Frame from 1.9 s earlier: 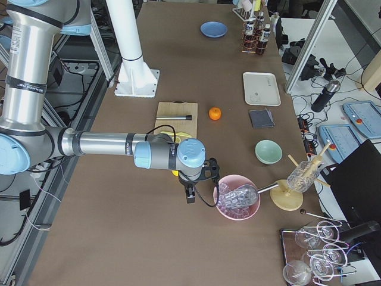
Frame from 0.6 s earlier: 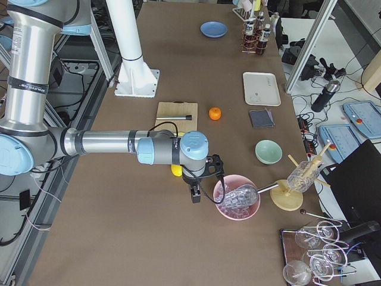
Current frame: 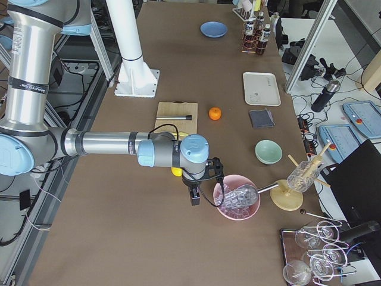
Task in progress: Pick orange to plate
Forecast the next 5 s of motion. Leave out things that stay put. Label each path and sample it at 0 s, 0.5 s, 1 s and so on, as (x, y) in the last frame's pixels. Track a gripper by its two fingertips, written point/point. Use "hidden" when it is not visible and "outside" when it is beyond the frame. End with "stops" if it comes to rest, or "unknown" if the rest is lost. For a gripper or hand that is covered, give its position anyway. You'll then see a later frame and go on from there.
robot's left gripper: outside outside outside/(205, 1) outside/(203, 2) outside/(203, 3) outside/(202, 2) outside/(203, 3) (212, 7)/(211, 11) (213, 16)/(212, 21) (213, 21)/(211, 25) (212, 24)/(212, 25)

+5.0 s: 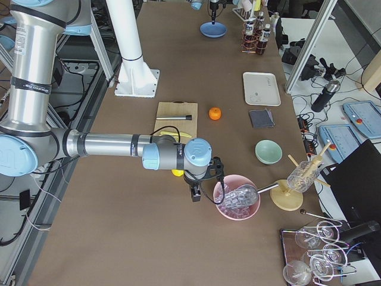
blue plate: (214, 29) (213, 36) (213, 43) (207, 58) (196, 79) (192, 84) stops
orange: (215, 113) (215, 113) (215, 113) (215, 113) (215, 113) (215, 113) (215, 111) (215, 109) (213, 103) (201, 88) (196, 85)
robot's left gripper: (212, 24)/(212, 25) (214, 25)/(214, 25) (211, 34)/(211, 34) (204, 55)/(204, 55) (192, 72)/(192, 72) (187, 77)/(187, 77) (187, 77)/(187, 77) (188, 74)/(189, 76) (191, 70)/(194, 73) (195, 65)/(197, 69) (197, 63)/(199, 67)
robot's right gripper: (190, 176)/(194, 196) (207, 156)/(210, 175) (214, 121)/(214, 137) (211, 106)/(212, 119) (212, 103)/(212, 115) (215, 105)/(216, 116) (216, 106)/(217, 117) (216, 108)/(217, 118) (217, 98)/(217, 107) (204, 84)/(203, 92) (194, 82)/(193, 90)

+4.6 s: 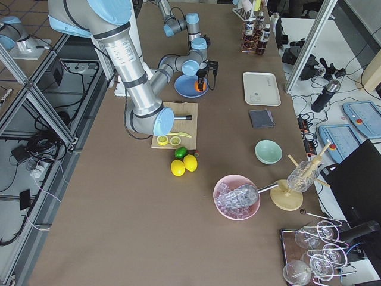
orange: (200, 86) (195, 85) (191, 85) stops
robot's left gripper: (195, 64)/(197, 69) (197, 63)/(199, 67) (197, 62)/(199, 67) (202, 55)/(204, 60) (212, 31)/(213, 36) (214, 11)/(214, 14) outside/(211, 4) outside outside outside outside
robot's right gripper: (203, 83)/(202, 91) (194, 82)/(192, 90) (193, 81)/(191, 90) (200, 81)/(199, 91) (214, 113)/(217, 126) (218, 165)/(224, 184) (210, 192)/(216, 214) (208, 194)/(214, 216) (210, 193)/(216, 215) (214, 189)/(220, 210) (215, 187)/(222, 208)

